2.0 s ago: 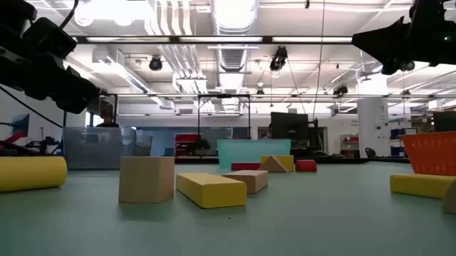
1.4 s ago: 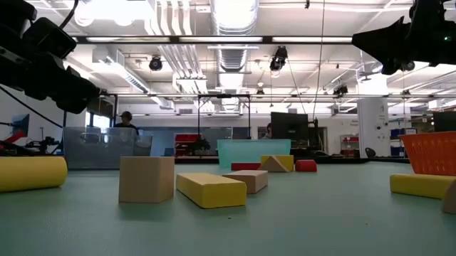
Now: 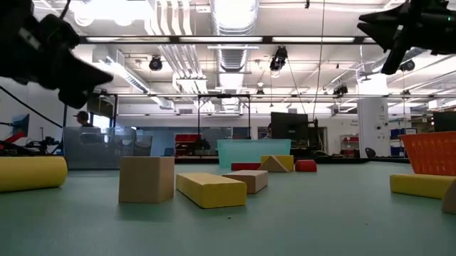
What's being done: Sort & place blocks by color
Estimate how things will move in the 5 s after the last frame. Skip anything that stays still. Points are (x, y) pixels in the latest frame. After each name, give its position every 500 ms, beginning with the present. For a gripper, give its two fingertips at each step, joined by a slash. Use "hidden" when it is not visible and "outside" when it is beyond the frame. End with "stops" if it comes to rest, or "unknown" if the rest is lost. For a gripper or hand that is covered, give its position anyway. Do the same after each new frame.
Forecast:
yellow rectangular block: (277, 163) (277, 163) (277, 163) (277, 163) (277, 163) (277, 163) (277, 163) (277, 163) (278, 163) (281, 160) (285, 141)
robot's left gripper: (111, 82)/(111, 82) outside outside outside (142, 18)/(142, 18) (145, 16)/(145, 16) (144, 16)/(144, 16) stops
robot's right gripper: (346, 34)/(346, 38) (318, 18)/(319, 22) (295, 34)/(297, 37) (282, 34)/(284, 36) (274, 50)/(276, 51) (265, 60)/(266, 62) (262, 87)/(263, 90) (281, 127)/(280, 129) (283, 156)/(281, 156) (282, 163)/(282, 163) (290, 136)/(290, 136)

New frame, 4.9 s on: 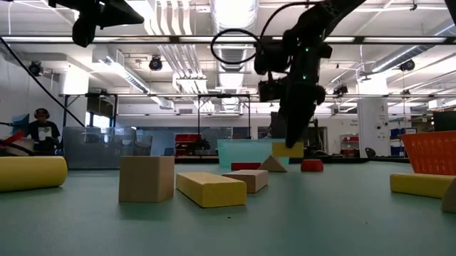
yellow rectangular block: (288, 149) (272, 106) (256, 110) (250, 134) (253, 145) (254, 151) hidden hidden hidden hidden hidden
robot's left gripper: (143, 19)/(143, 19) (143, 19)/(143, 19) (143, 19)/(143, 19) (143, 20)/(143, 20) (141, 23)/(141, 23) (141, 23)/(141, 23) (142, 18)/(142, 18) (153, 33)/(153, 33) (109, 61)/(109, 61) (1, 125)/(1, 125) outside/(2, 144)
robot's right gripper: (289, 145)/(289, 145) (273, 102)/(273, 102) (257, 108)/(257, 108) (250, 132)/(250, 133) (250, 150)/(250, 150) (250, 151)/(249, 151) (245, 133)/(246, 135) (239, 54)/(241, 57) outside outside outside

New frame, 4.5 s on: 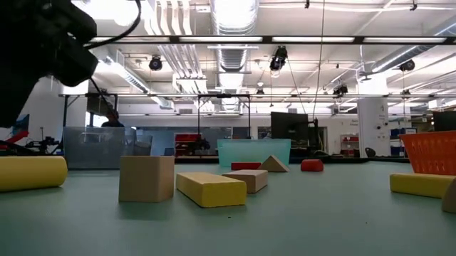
long red block: hidden hidden hidden hidden (34, 83) (65, 76) (95, 100) (105, 131) (110, 144) (112, 147) hidden
robot's left gripper: (1, 125)/(1, 125) outside/(2, 144) outside outside (23, 125)/(36, 117) (78, 81)/(90, 75) (108, 104)/(116, 101) (109, 135)/(117, 135) (113, 143)/(122, 144) (113, 144)/(122, 145) (118, 144)/(127, 145)

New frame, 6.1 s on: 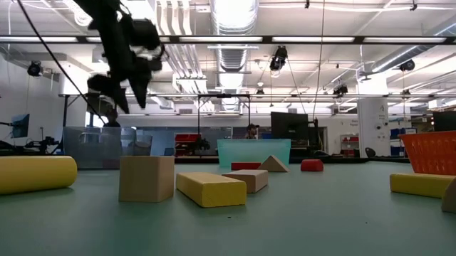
wooden triangular block: (273, 165) (273, 165) (273, 165) (273, 165) (273, 165) (273, 165) (273, 165) (272, 165) (272, 165) (276, 143) (309, 82)
robot's left gripper: (128, 110)/(142, 105) (133, 66)/(144, 53) (158, 34)/(164, 15) (170, 39)/(178, 19) (174, 48)/(183, 29) (176, 47)/(185, 29) (176, 49)/(185, 31) (176, 48)/(185, 30) (176, 48)/(185, 30) (176, 49)/(185, 31) (173, 57)/(182, 40)
robot's right gripper: outside (247, 46)/(248, 47) (257, 100)/(257, 100) (273, 140)/(273, 140) (276, 145)/(278, 147) (274, 149)/(277, 153) (272, 153)/(275, 157) (268, 165)/(273, 167) (269, 169)/(272, 171) (272, 142)/(276, 145) (299, 79)/(305, 88)

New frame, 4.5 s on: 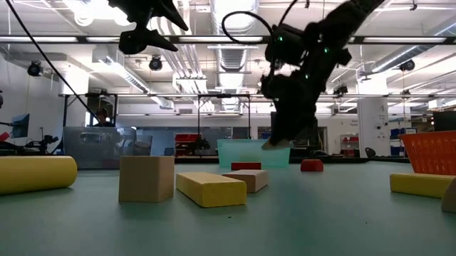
wooden triangular block: (276, 143) (309, 82) (404, 56) hidden hidden hidden hidden hidden hidden hidden hidden
robot's left gripper: (176, 49)/(185, 31) (173, 57)/(182, 40) (173, 57)/(182, 40) (173, 57)/(182, 40) (173, 57)/(182, 40) (173, 57)/(182, 40) (173, 55)/(182, 36) (178, 36)/(187, 12) outside outside (36, 110)/(58, 92)
robot's right gripper: (272, 142)/(276, 145) (299, 79)/(305, 88) (388, 55)/(396, 68) outside outside outside (408, 79)/(419, 89) (341, 35)/(351, 48) (323, 18)/(330, 27) (323, 24)/(328, 31) (323, 24)/(328, 31)

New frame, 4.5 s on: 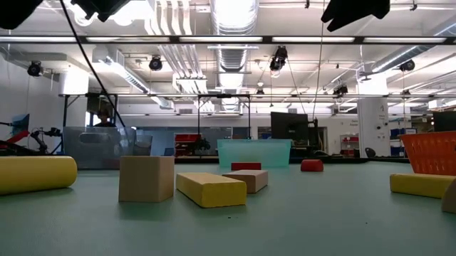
yellow cylinder block: (36, 175) (36, 175) (36, 175) (36, 175) (38, 155) (39, 131) hidden hidden hidden hidden hidden
robot's left gripper: outside (36, 110)/(58, 92) (33, 141)/(50, 130) (29, 165)/(53, 158) (26, 190)/(38, 191) (58, 110)/(66, 100) outside outside outside outside outside
robot's right gripper: (323, 24)/(328, 31) (323, 24)/(328, 31) (323, 24)/(328, 31) (324, 25)/(328, 32) (324, 25)/(328, 32) (320, 3)/(324, 14) outside outside outside outside outside

